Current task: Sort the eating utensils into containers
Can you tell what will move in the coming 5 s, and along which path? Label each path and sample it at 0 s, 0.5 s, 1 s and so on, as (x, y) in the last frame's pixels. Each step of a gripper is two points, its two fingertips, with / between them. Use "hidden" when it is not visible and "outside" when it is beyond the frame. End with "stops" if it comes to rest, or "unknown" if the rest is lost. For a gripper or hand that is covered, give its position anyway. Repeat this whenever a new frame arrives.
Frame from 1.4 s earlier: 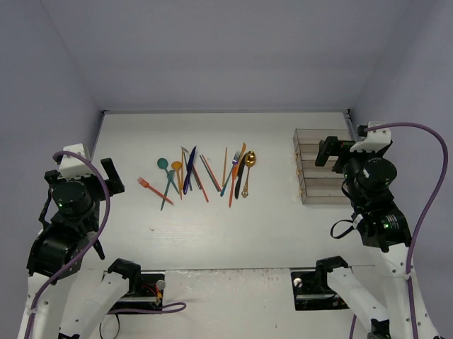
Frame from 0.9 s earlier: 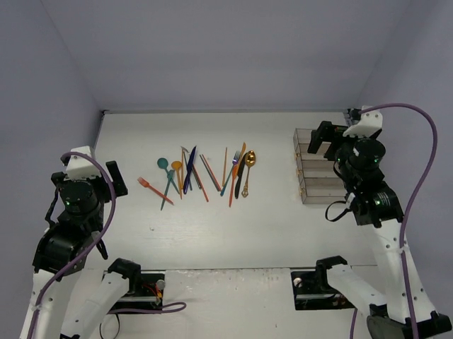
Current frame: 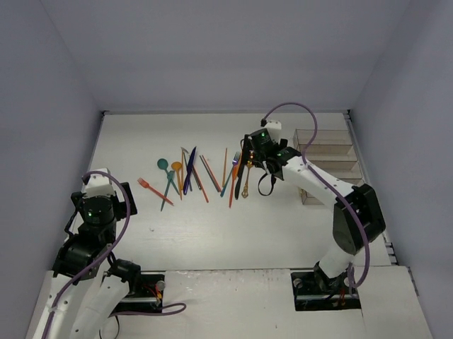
gold metal spoon: (248, 172) (248, 173) (248, 173) (249, 172) (262, 164) (275, 155) (328, 175) (335, 185) hidden (337, 191) (337, 191)
robot's left gripper: (97, 200)/(127, 195) (98, 198)/(128, 193) (100, 198)/(129, 193) (100, 198)/(129, 192) (102, 198)/(131, 193) (101, 198)/(130, 192) (102, 198)/(131, 192) (103, 197)/(132, 192) (104, 197)/(133, 192) (128, 188)/(155, 185) (148, 175)/(166, 168)
robot's right gripper: (248, 157)/(272, 160) (247, 164)/(265, 168) (248, 169)/(260, 172) (250, 170)/(256, 171) (252, 171)/(254, 171) (280, 145)/(282, 146) (339, 169)/(340, 171) (339, 182)/(340, 184) (334, 181)/(340, 193) (318, 148)/(337, 160) (317, 151)/(338, 160)

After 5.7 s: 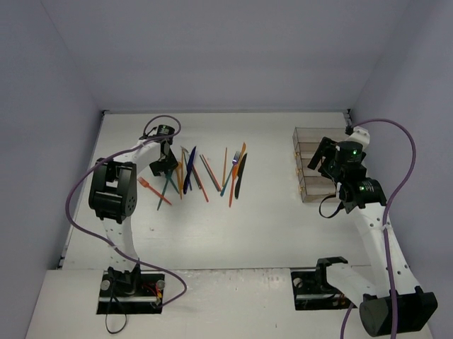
teal plastic spoon: (168, 174) (167, 172) (166, 171) (166, 171) (164, 167) (153, 160) (153, 141) (182, 127) (208, 140) (235, 155) (238, 153)
teal plastic fork: (165, 189) (167, 187) (164, 184) (164, 184) (164, 183) (158, 181) (162, 182) stops
robot's left gripper: (161, 175)/(170, 171) (164, 168)/(166, 168) (159, 168)/(168, 164) (160, 165)/(166, 162) (162, 161)/(163, 160) (150, 155)/(151, 154) (145, 132)/(146, 131) (177, 119)/(178, 118) (230, 136)/(232, 136) (235, 145)/(237, 145) (239, 143)/(240, 143)
robot's right gripper: (314, 158)/(335, 166) (312, 159)/(334, 167) (311, 161)/(333, 168) (311, 163)/(332, 170) (311, 163)/(333, 170) (308, 164)/(330, 170) (304, 162)/(327, 168) (283, 157)/(305, 159) (240, 158)/(258, 154) (234, 154)/(248, 151) (232, 154)/(244, 152)

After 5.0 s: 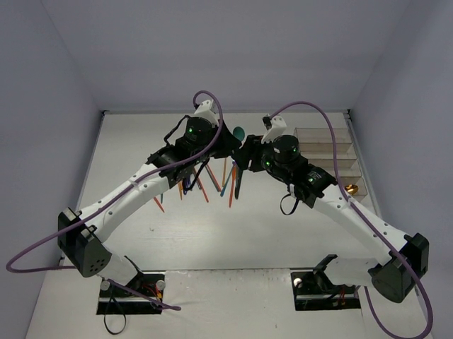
teal plastic spoon: (238, 153) (242, 155) (251, 155) (295, 165) (329, 182) (331, 190) (331, 193) stops
robot's left gripper: (239, 143)/(240, 143) (243, 145)/(244, 145) (224, 149)/(243, 150) (148, 164)/(175, 159) (117, 186)/(146, 180) (118, 185)/(146, 180) (123, 185)/(152, 181) (152, 175)/(176, 172) (170, 175)/(181, 174) (172, 176)/(179, 175) (176, 170)/(177, 169)
robot's right gripper: (232, 154)/(244, 153) (237, 154)/(240, 154) (245, 156)/(248, 156) (305, 157)/(307, 159) (337, 174)/(338, 176) (332, 187)/(333, 189) (334, 171)/(339, 189) (328, 151)/(346, 168) (315, 153)/(337, 164) (310, 155)/(333, 164) (309, 156)/(332, 164)

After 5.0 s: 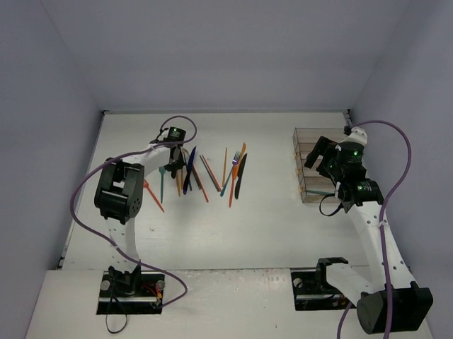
orange plastic spoon: (177, 176) (192, 154) (211, 142) (231, 145) (239, 146) (261, 153) (320, 170) (336, 186) (332, 189) stops
robot's left gripper: (176, 169)/(177, 169) (178, 144)/(180, 143) (221, 138)/(222, 138) (233, 136)/(234, 136) (238, 139)/(240, 139) (215, 149)/(234, 149) (142, 173)/(171, 170) (123, 187)/(152, 183) stops
robot's right gripper: (308, 156)/(331, 164) (285, 157)/(307, 160) (232, 158)/(251, 151) (222, 154)/(236, 149) (232, 148)/(234, 148) (254, 152)/(256, 152) (325, 164)/(326, 166) (338, 185)/(339, 187) (334, 186)/(335, 189) (332, 169)/(336, 182) (263, 144)/(281, 149)

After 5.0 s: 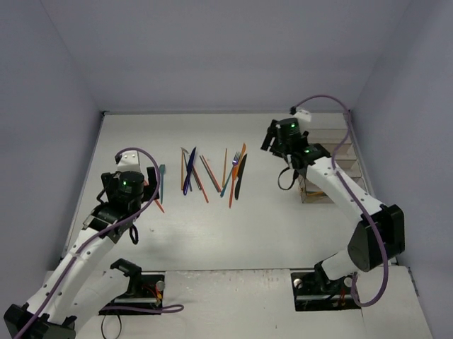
black knife: (240, 176) (241, 176) (242, 176) (246, 181) (251, 190) (253, 193) (253, 190) (263, 179) (297, 161) (328, 161) (326, 168)
robot's right gripper: (267, 142)/(286, 148) (239, 170)/(256, 172) (238, 175)/(252, 177) (247, 182)/(250, 183) (253, 194)/(256, 194) (252, 195)/(257, 195) (252, 192)/(255, 192) (256, 180)/(259, 180) (307, 152)/(310, 154) (332, 158)/(333, 161) (328, 167)/(329, 170)

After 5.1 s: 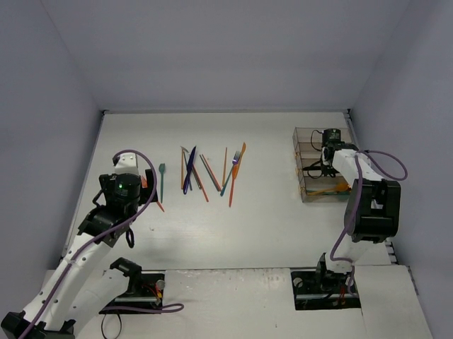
red-orange plastic knife: (233, 185) (233, 185) (233, 185) (233, 185) (233, 185) (233, 185) (232, 200) (240, 197) (280, 172) (318, 163) (323, 169)
robot's right gripper: (328, 168)/(328, 171) (325, 168)/(326, 172) (311, 157)/(314, 162) (260, 149)/(266, 150) (228, 176)/(234, 177) (231, 186)/(237, 186) (230, 191)/(233, 191) (234, 214)/(236, 214) (290, 159)/(292, 161) (326, 163)/(326, 165) (324, 164)/(325, 170)

